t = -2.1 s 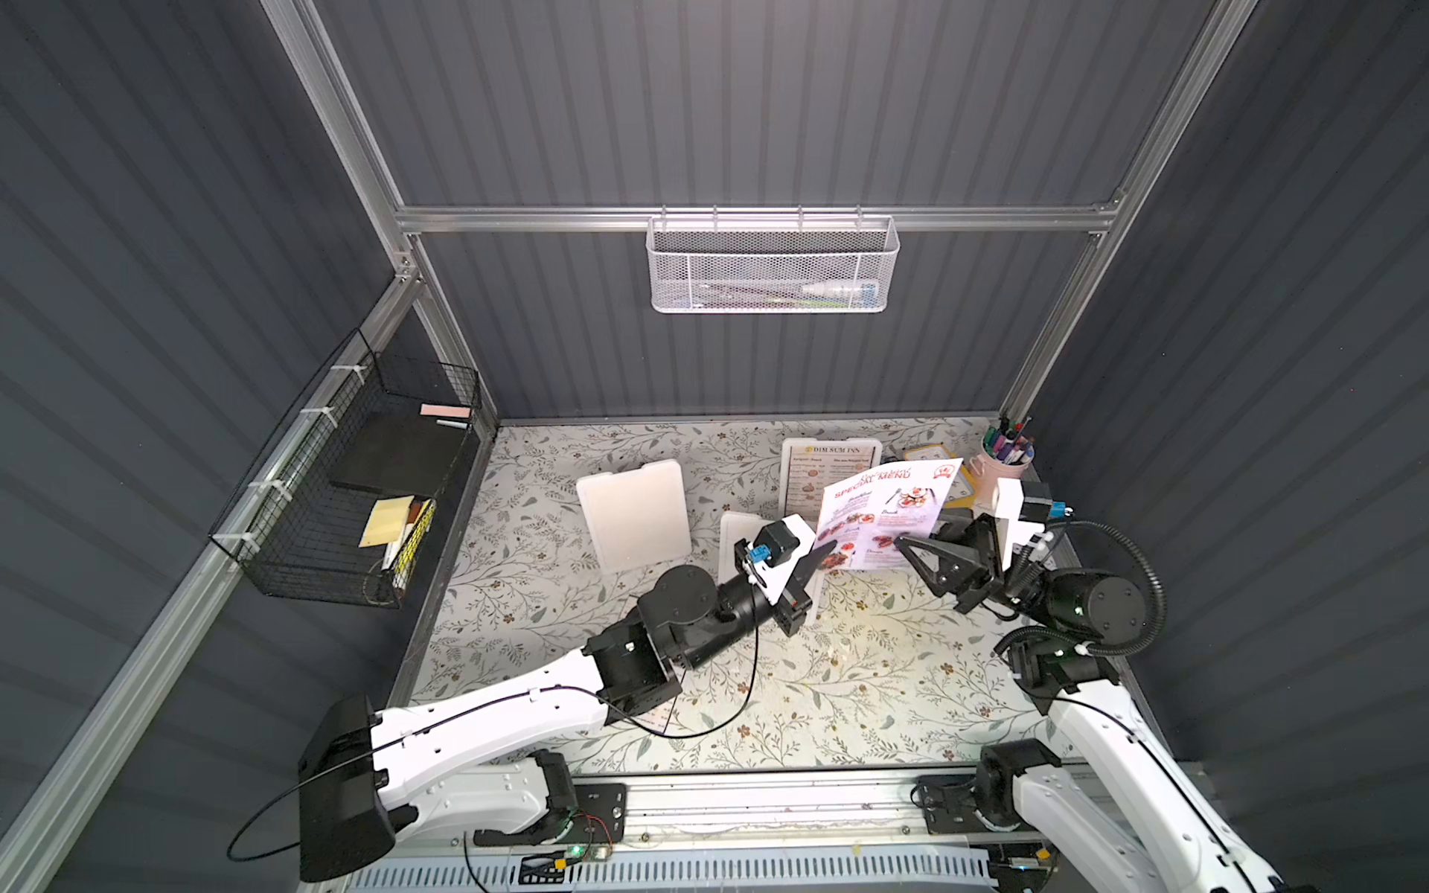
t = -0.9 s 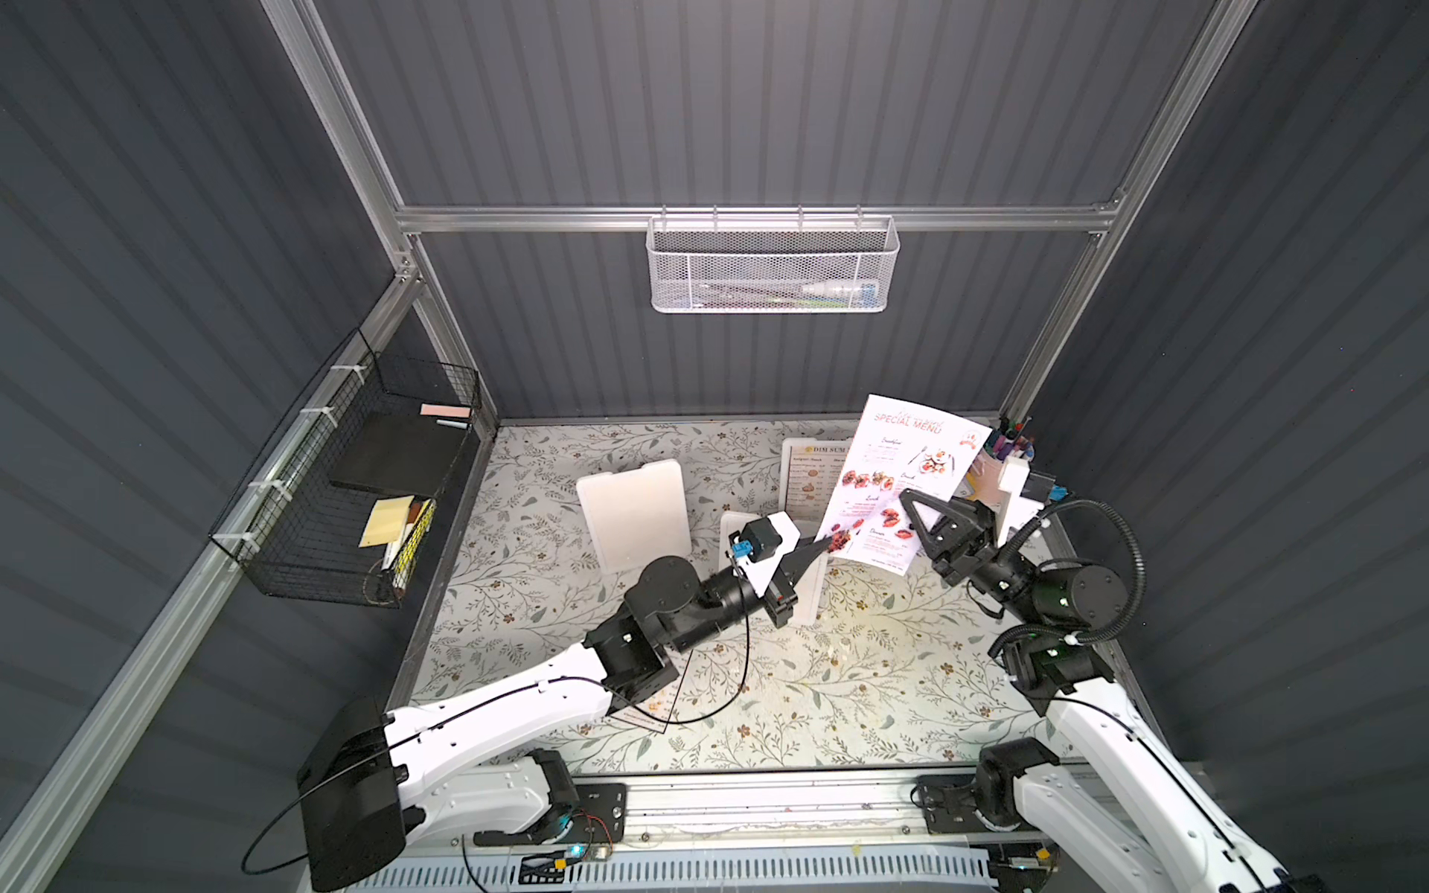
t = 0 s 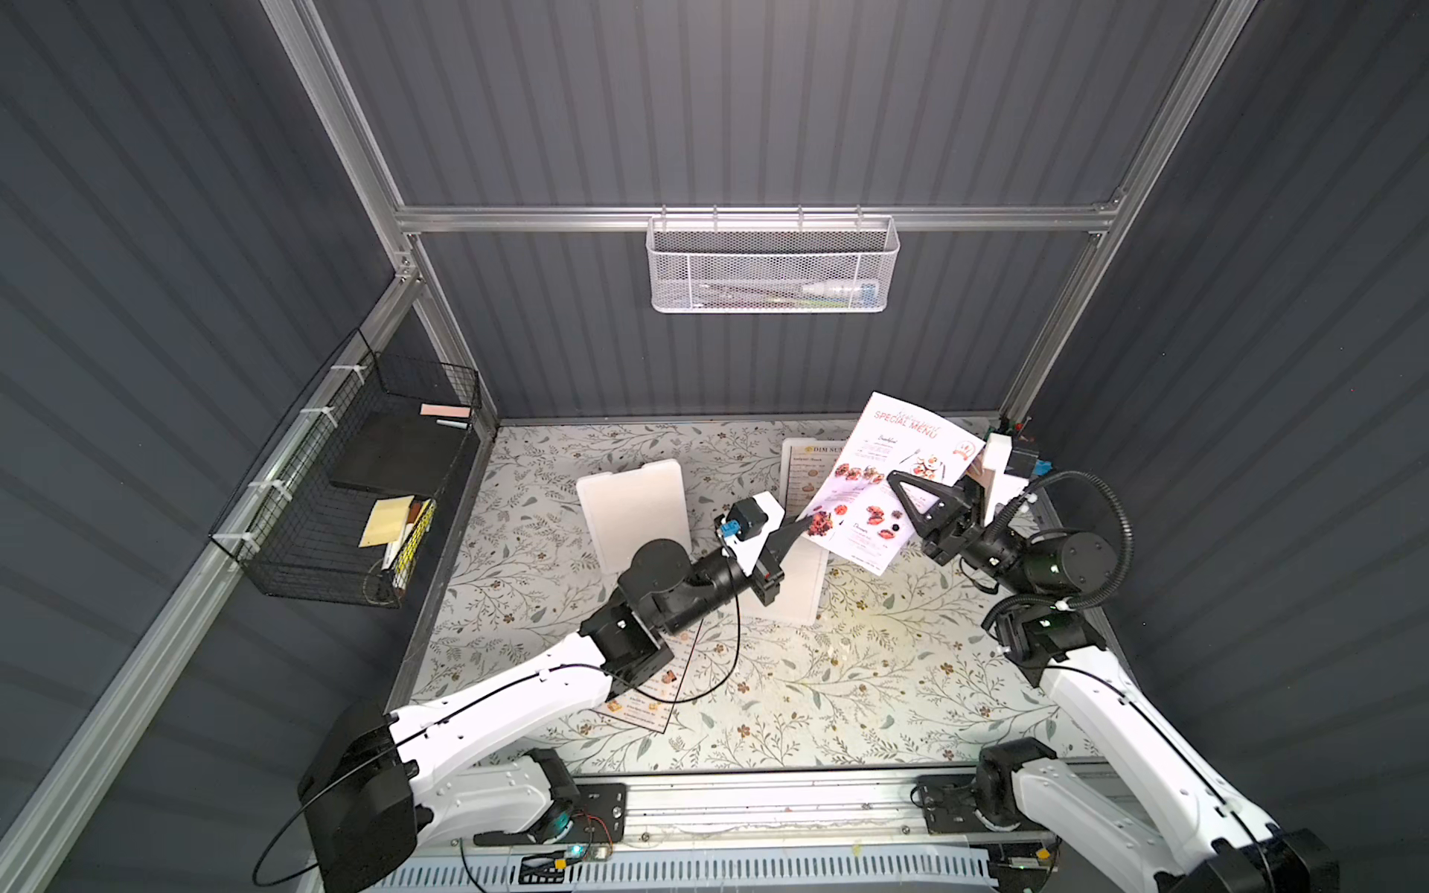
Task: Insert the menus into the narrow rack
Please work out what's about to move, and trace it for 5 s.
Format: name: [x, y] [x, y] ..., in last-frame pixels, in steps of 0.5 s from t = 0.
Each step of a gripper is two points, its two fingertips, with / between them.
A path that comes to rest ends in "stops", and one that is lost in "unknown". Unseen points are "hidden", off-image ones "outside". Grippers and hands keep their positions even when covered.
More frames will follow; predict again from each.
pink special menu sheet: [889, 482] [850, 443] [838, 431] [837, 437] [831, 441] [821, 444] [813, 449] [806, 453] [795, 458] [787, 452] [782, 449]
robot's left gripper: [808, 516]/[808, 516] [783, 480]/[789, 488] [761, 457]/[782, 486] [757, 452]/[779, 482] [751, 448]/[778, 487] [759, 468]/[777, 505] [765, 480]/[768, 486] [766, 479]/[770, 486] [762, 477]/[766, 483] [751, 462]/[760, 475] [748, 460]/[759, 476]
robot's right gripper: [892, 473]/[892, 472] [840, 447]/[841, 447] [830, 433]/[831, 432] [833, 445]/[833, 444] [835, 449]/[835, 448] [822, 447]/[822, 446] [820, 446]/[820, 445] [807, 450]/[807, 449] [791, 453]/[791, 452] [783, 443]/[783, 442] [782, 444]/[782, 443]

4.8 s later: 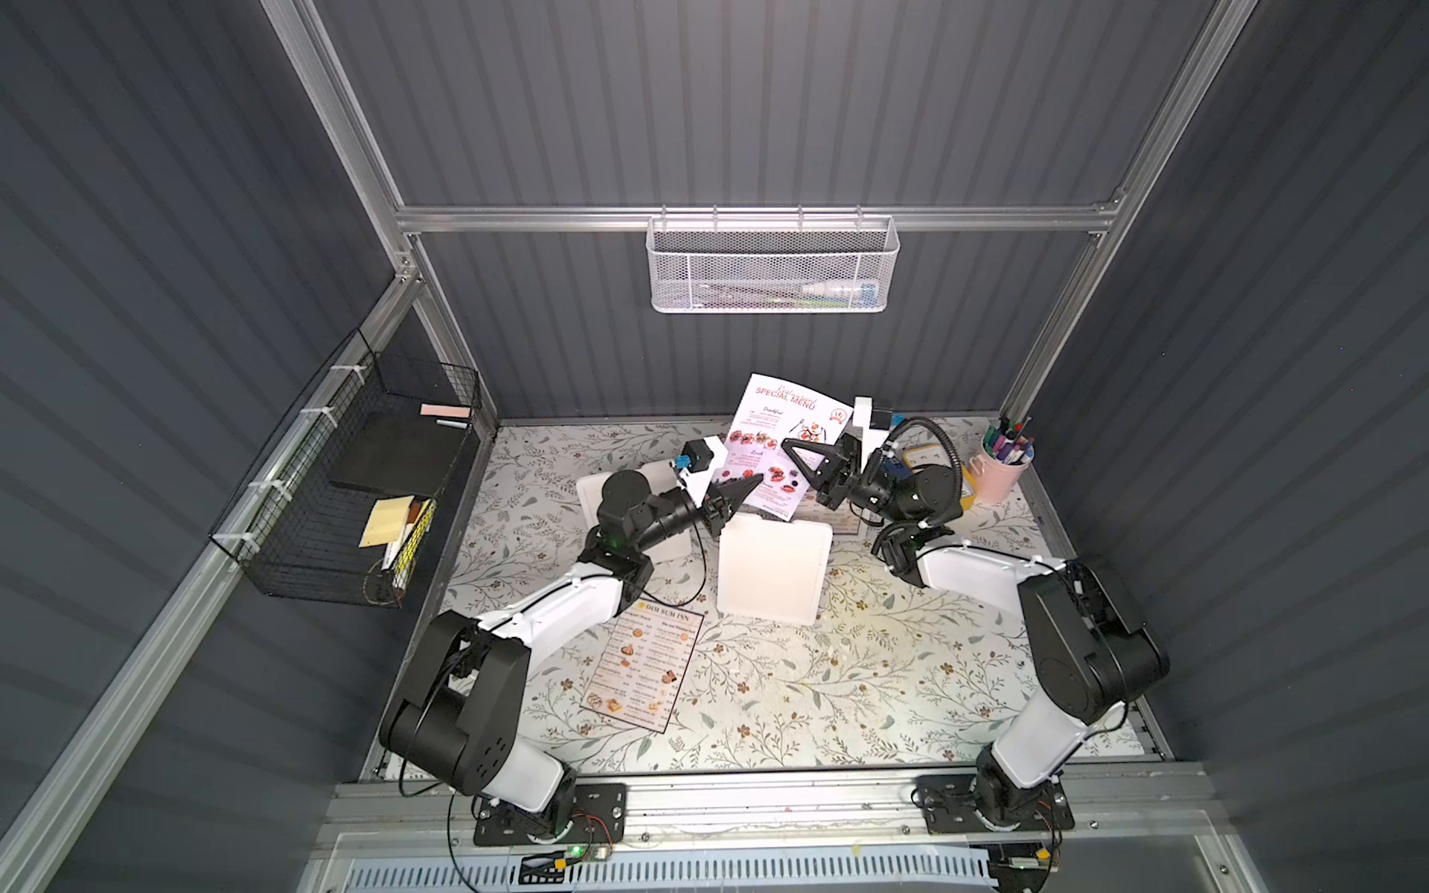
pink special menu sheet: [782, 449] [781, 450] [781, 453] [788, 457] [794, 457] [798, 463] [796, 463] [791, 462] [792, 465] [789, 478] [784, 493]
robot's left gripper: [748, 461]/[759, 476] [748, 460]/[759, 476] [746, 459]/[757, 475] [747, 460]/[758, 475] [744, 457]/[761, 480] [734, 445]/[757, 476] [726, 447]/[751, 478] [723, 446]/[750, 477] [722, 446]/[749, 477] [719, 444]/[750, 479] [664, 447]/[718, 476]
robot's right gripper: [782, 443]/[782, 442] [780, 446]/[780, 445] [781, 453]/[781, 452] [787, 459]/[787, 458] [799, 459]/[799, 458] [803, 469]/[803, 468] [803, 474]/[803, 474] [794, 464]/[795, 463] [801, 457]/[801, 456] [799, 476]/[799, 476] [790, 493]/[790, 492]

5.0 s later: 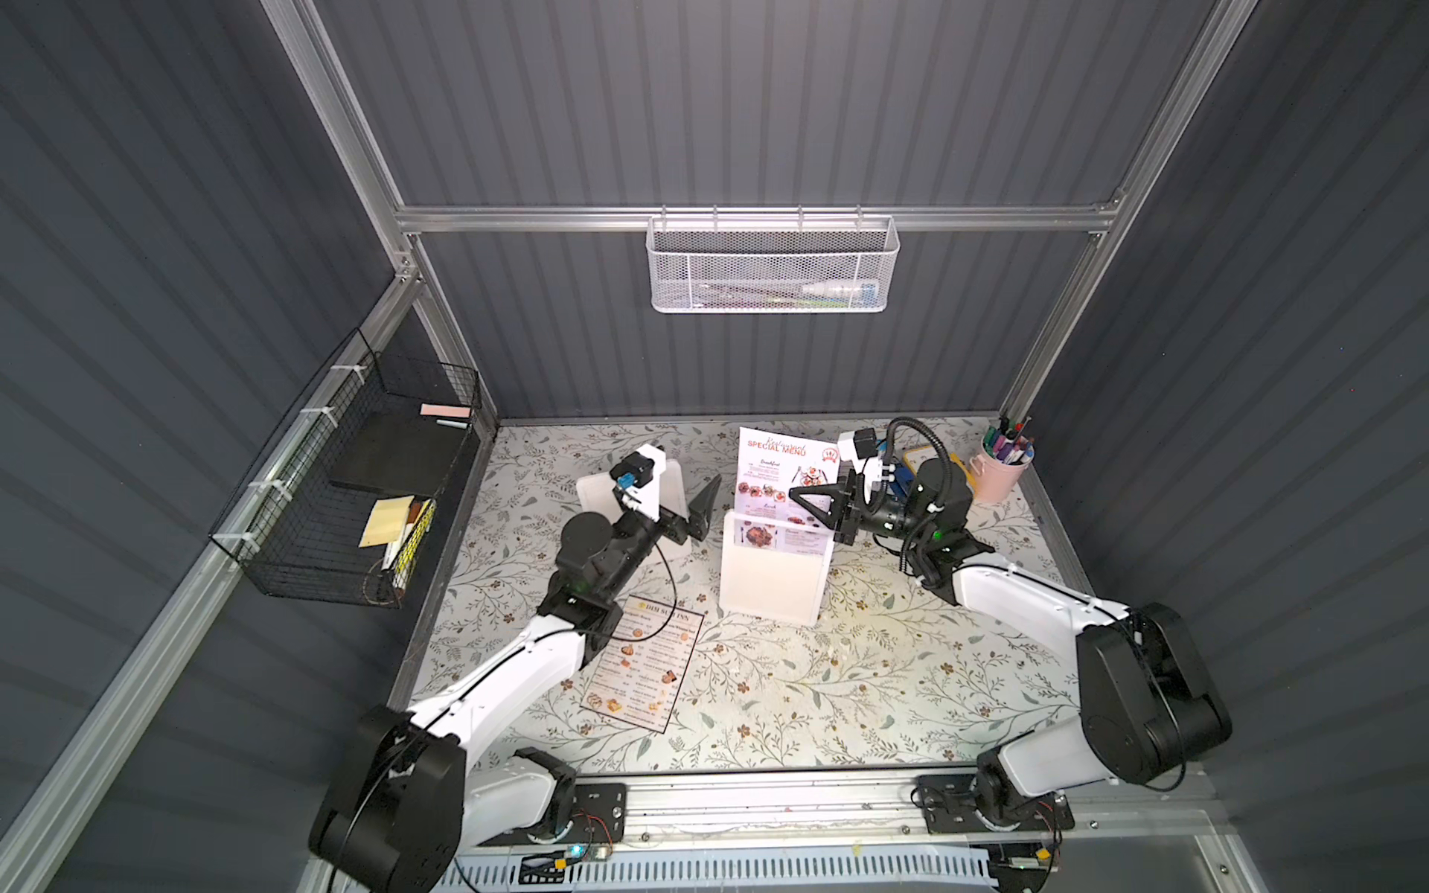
pink special menu sheet: [784, 493] [777, 536] [773, 569] [774, 569] [774, 569] [766, 559] [752, 543] [738, 527] [733, 518] stops
white menu holder: [775, 569] [775, 569] [775, 569] [775, 569] [775, 569] [766, 560] [752, 544] [738, 529] [733, 520] stops
robot's left gripper: [664, 447]/[718, 476] [623, 498]/[681, 518] [620, 500]/[678, 520] [648, 496]/[700, 521] [689, 512]/[730, 548] [707, 534]/[736, 557] [707, 521]/[730, 536] [689, 515]/[715, 524] [689, 500]/[716, 508] [691, 491]/[717, 498] [694, 487]/[723, 496]
robot's right gripper: [790, 493]/[790, 492] [789, 496]/[792, 487] [794, 488]/[795, 488] [810, 512]/[828, 497] [816, 566]/[837, 554] [798, 587]/[822, 580] [779, 579]/[802, 576] [752, 557]/[774, 554] [752, 541]/[776, 540] [754, 527]/[780, 527] [760, 524]/[787, 521]

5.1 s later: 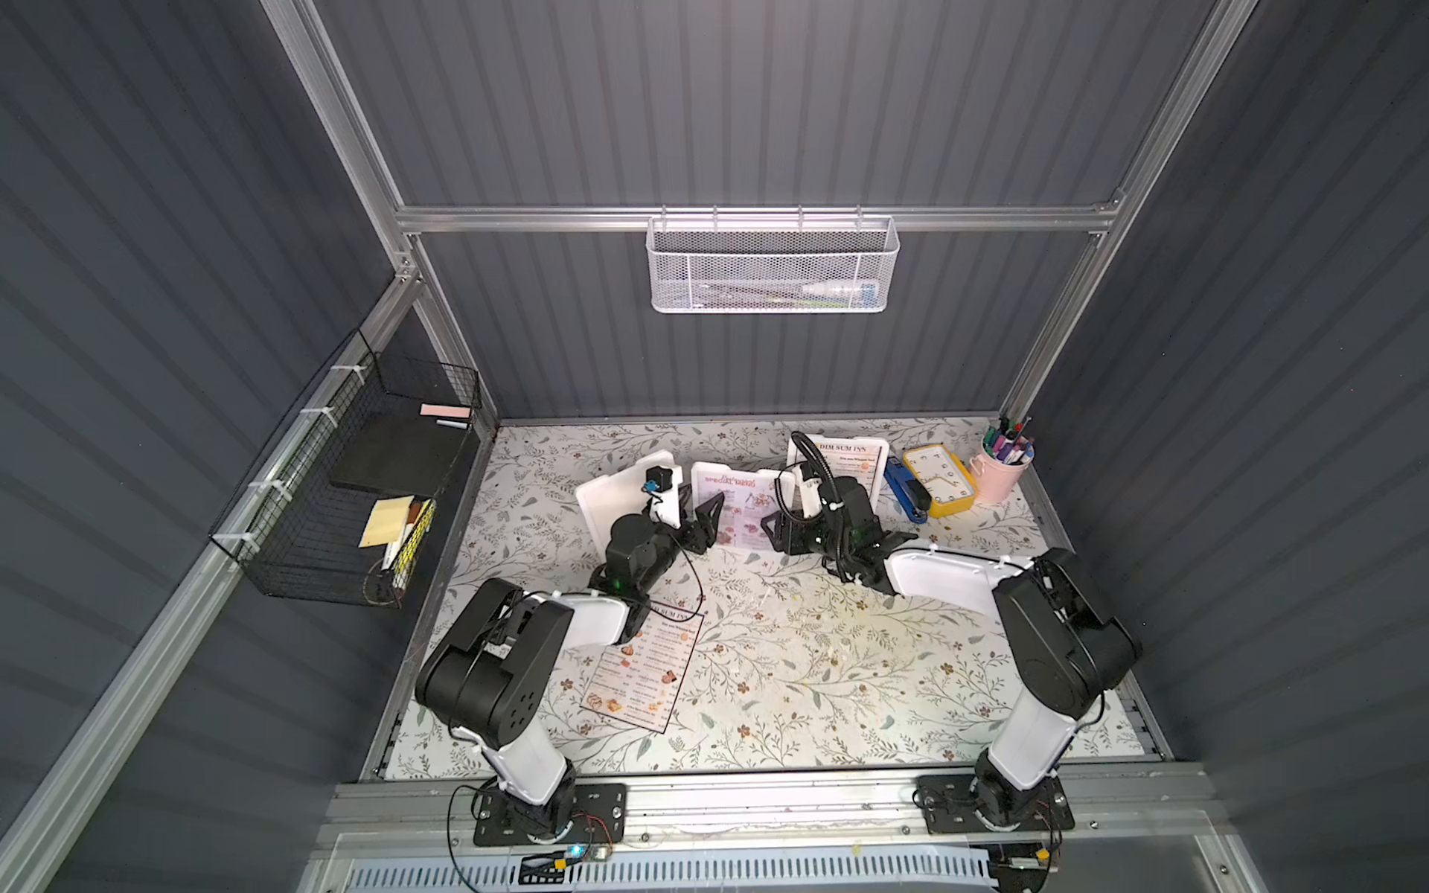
pink special menu sheet: [737, 509] [734, 504] [733, 499] [735, 496] [730, 487] stops
white menu holder: [737, 509] [734, 504] [733, 499] [735, 496] [730, 487] stops
robot's left gripper: [693, 484]/[722, 493] [692, 483]/[722, 493] [692, 484]/[723, 493] [693, 487]/[724, 497] [707, 477]/[736, 487] [708, 478]/[739, 487] [616, 479]/[670, 487] [590, 501]/[645, 495] [586, 492]/[634, 487] [565, 483]/[619, 473] [581, 470]/[633, 464]
robot's right gripper: [761, 522]/[789, 520] [758, 518]/[785, 516] [769, 508]/[800, 506] [765, 517]/[789, 516] [756, 519]/[774, 520] [745, 513]/[766, 514] [767, 517]/[790, 515] [831, 519]/[853, 524] [821, 510]/[842, 515] [815, 518]/[834, 522] [809, 526]/[828, 529]

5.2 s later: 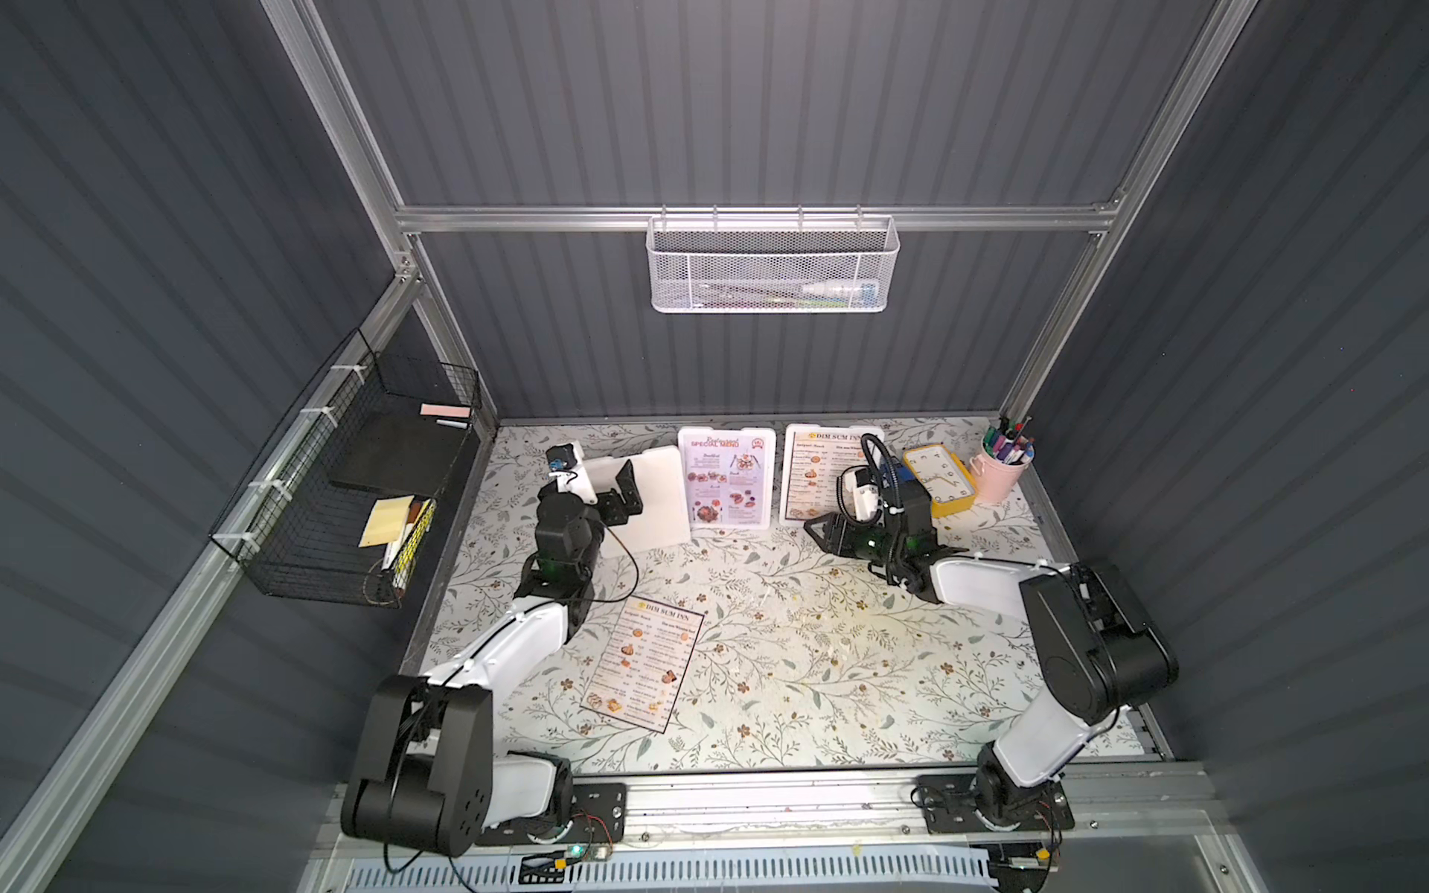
white menu holder: [639, 505] [639, 505] [639, 503] [638, 502] [634, 503] [620, 508] [616, 513] [612, 519] [621, 537] [650, 574] [740, 620]
robot's right gripper: [804, 525]/[822, 528] [704, 507]/[726, 491] [657, 500]/[677, 483] [655, 503]/[677, 484] [654, 484]/[679, 466] [646, 505]/[663, 485] [647, 503]/[666, 483] [637, 501]/[647, 488] [637, 496]/[639, 492] [681, 535]/[683, 531] [780, 594]/[782, 588]

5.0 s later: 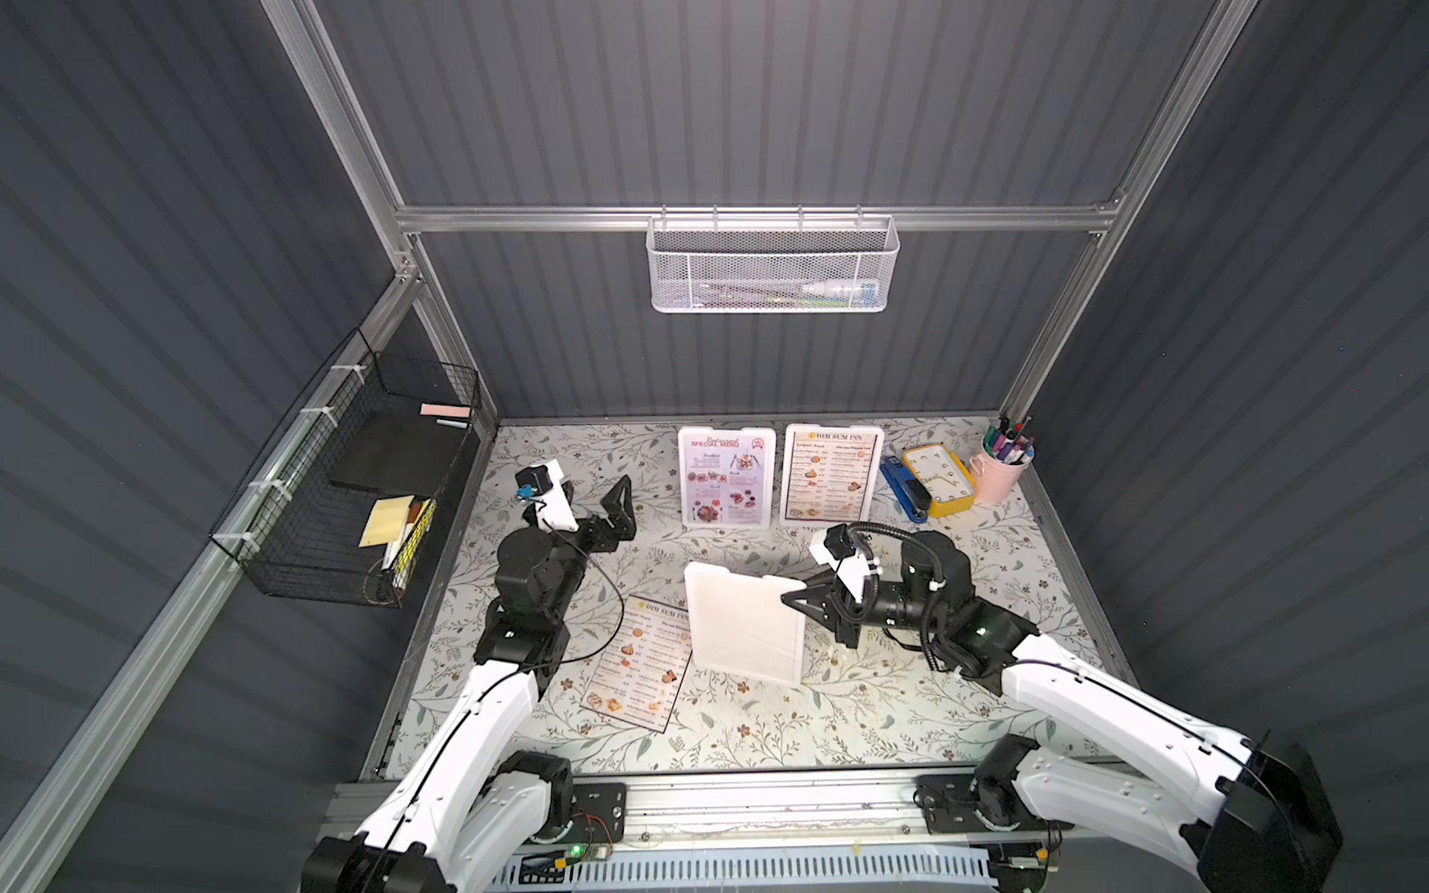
white menu holder: [746, 623] [758, 600] [762, 586] [777, 586] [802, 589] [823, 589] [835, 580] stops
robot's left gripper: [574, 481]/[628, 478] [582, 483]/[636, 482] [583, 483]/[636, 482] [609, 501]/[658, 505] [700, 543]/[746, 549] [733, 549]/[779, 557] [705, 522]/[758, 524] [689, 528]/[745, 528] [627, 557]/[676, 546] [597, 573]/[644, 550] [595, 591]/[641, 567]
robot's right gripper: [783, 597]/[785, 591] [801, 563]/[803, 558] [802, 558]/[817, 538] [824, 545]/[847, 530] [821, 576]/[845, 563] [848, 565]/[883, 563] [880, 551]/[927, 558] [797, 613]/[850, 598] [689, 686]/[719, 667] [598, 749]/[620, 727] [629, 707]/[652, 690]

